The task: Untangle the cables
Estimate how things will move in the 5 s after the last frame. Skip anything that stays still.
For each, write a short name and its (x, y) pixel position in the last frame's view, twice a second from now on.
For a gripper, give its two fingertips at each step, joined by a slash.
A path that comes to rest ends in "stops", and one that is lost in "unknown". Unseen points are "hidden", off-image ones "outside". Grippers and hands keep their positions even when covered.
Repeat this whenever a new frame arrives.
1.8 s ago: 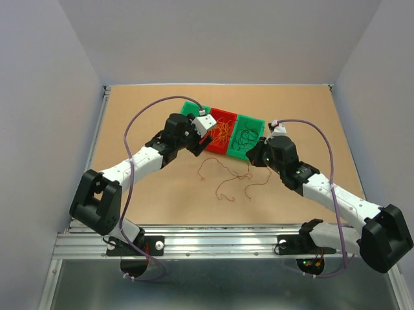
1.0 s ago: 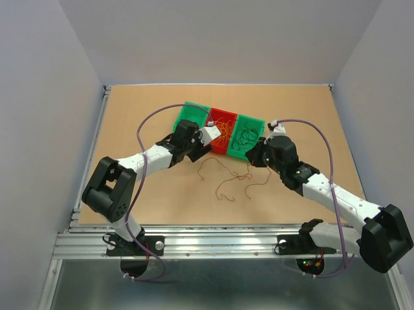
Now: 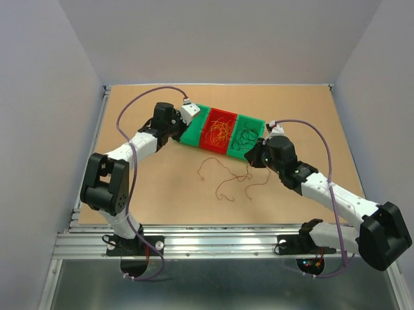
thin reddish-brown cable: (233, 174) (233, 174) (233, 174) (233, 174) (233, 174) (232, 175) (226, 176) (219, 175) (219, 176) (223, 179) (228, 180)
thin reddish-brown cable: (234, 183) (234, 183) (234, 183) (234, 183) (234, 183) (233, 182) (228, 180) (221, 179) (220, 179) (223, 179) (228, 180)
robot's left gripper: (186, 130)/(186, 130) (195, 124)/(195, 124) (205, 126)/(205, 126) (196, 125)/(196, 125) (186, 130)/(192, 135) (176, 119)/(191, 133) (180, 125)/(194, 144) (223, 127)/(229, 154) (226, 138)/(233, 164) (236, 144)/(243, 169) (241, 150)/(246, 165)
robot's right gripper: (246, 154)/(246, 154) (245, 155)/(245, 155) (245, 155)/(245, 155) (245, 155)/(245, 155) (244, 156)/(244, 156) (242, 156)/(242, 156) (234, 157)/(234, 157) (227, 141)/(227, 141) (234, 150)/(234, 150) (239, 149)/(239, 149) (245, 145)/(245, 145)

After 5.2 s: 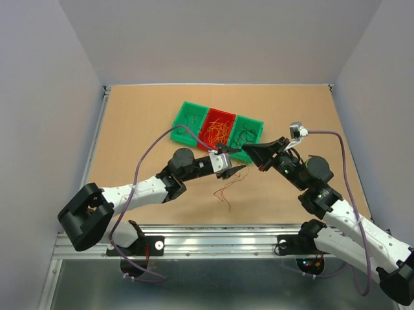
thin reddish-brown cable: (230, 181) (230, 181) (221, 173) (212, 173) (217, 167) (195, 121) (167, 98) (166, 90) (175, 78) (188, 86) (191, 106)
thin reddish-brown cable: (231, 181) (232, 181) (228, 179) (219, 178) (219, 176) (209, 178) (208, 181) (208, 177) stops
robot's left gripper: (242, 150)/(246, 165) (246, 158)/(246, 159) (239, 147)/(239, 147) (232, 134)/(232, 134) (232, 135)/(232, 135) (215, 116)/(215, 116) (167, 81)/(167, 81) (171, 77)/(171, 77) (178, 63)/(178, 63) (189, 68)/(189, 68) (193, 97)/(193, 97)
robot's right gripper: (243, 144)/(243, 144) (243, 144)/(243, 144) (247, 145)/(259, 138) (229, 157)/(237, 149) (219, 169)/(224, 160) (220, 166)/(220, 166) (221, 166)/(221, 166) (224, 162)/(224, 162) stops

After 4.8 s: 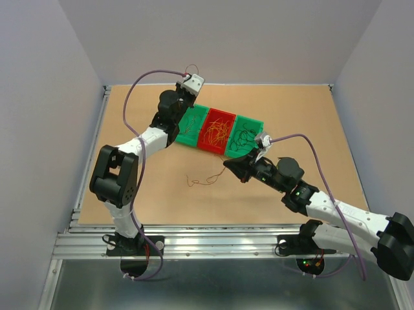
thin reddish-brown cable: (191, 101) (191, 115) (191, 123) (190, 124) (189, 125) (188, 125) (188, 125) (190, 126) (190, 127) (189, 128) (187, 128)
robot's left gripper: (194, 84)/(194, 84) (195, 108)/(195, 108) (201, 116)/(201, 116) (192, 129)/(192, 129) (188, 132)/(192, 135) (183, 115)/(189, 119) (186, 118)/(191, 121) (199, 117)/(199, 117) (194, 128)/(194, 129) (185, 113)/(190, 116) (180, 112)/(189, 118)

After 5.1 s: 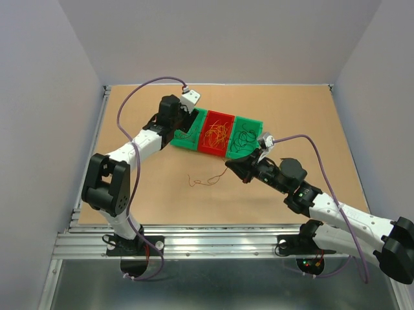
robot's left gripper: (175, 111)/(189, 120) (162, 115)/(181, 118) (171, 127)/(180, 127) (178, 125)/(178, 125) (192, 118)/(192, 118) (196, 122)/(196, 122) (191, 126)/(195, 128) (180, 117)/(197, 127) (194, 119)/(207, 138) (212, 145)/(214, 168) (224, 156)/(223, 178)

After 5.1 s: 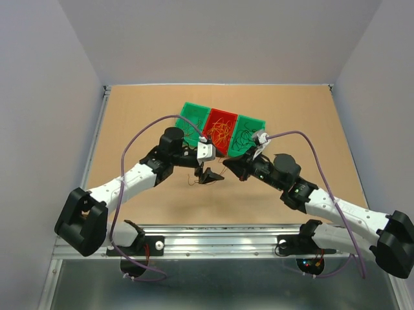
thin reddish-brown cable: (209, 176) (217, 176) (208, 162) (182, 126) (181, 118) (186, 121) (184, 130) stops
robot's left gripper: (225, 157)/(225, 178) (228, 165)/(228, 167) (225, 153)/(225, 153) (191, 101)/(191, 101) (192, 100)/(192, 100) (193, 104)/(193, 104) (192, 123)/(192, 123) (192, 125)/(194, 127) (192, 110)/(200, 115) (180, 106)/(193, 116) (202, 106)/(213, 118)
robot's right gripper: (223, 161)/(223, 161) (225, 156)/(225, 156) (225, 155)/(234, 149) (227, 153)/(237, 146) stops

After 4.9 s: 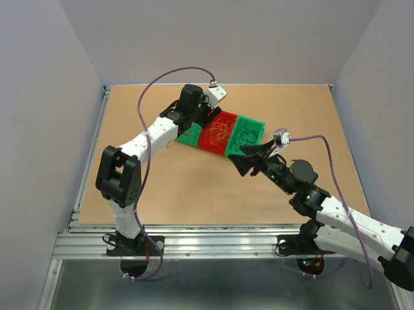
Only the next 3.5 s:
robot's left gripper: (197, 105)/(209, 118) (205, 105)/(216, 117) (198, 108)/(198, 108) (191, 121)/(191, 121) (192, 114)/(196, 117) (189, 103)/(200, 112) (169, 107)/(187, 119) (143, 142)/(166, 151)
robot's right gripper: (229, 153)/(239, 146) (229, 153)/(239, 146) (229, 153)/(239, 146) (229, 153)/(239, 146) (229, 153)/(239, 146) (228, 153)/(243, 144) (232, 150)/(249, 144) (241, 144)/(259, 140)

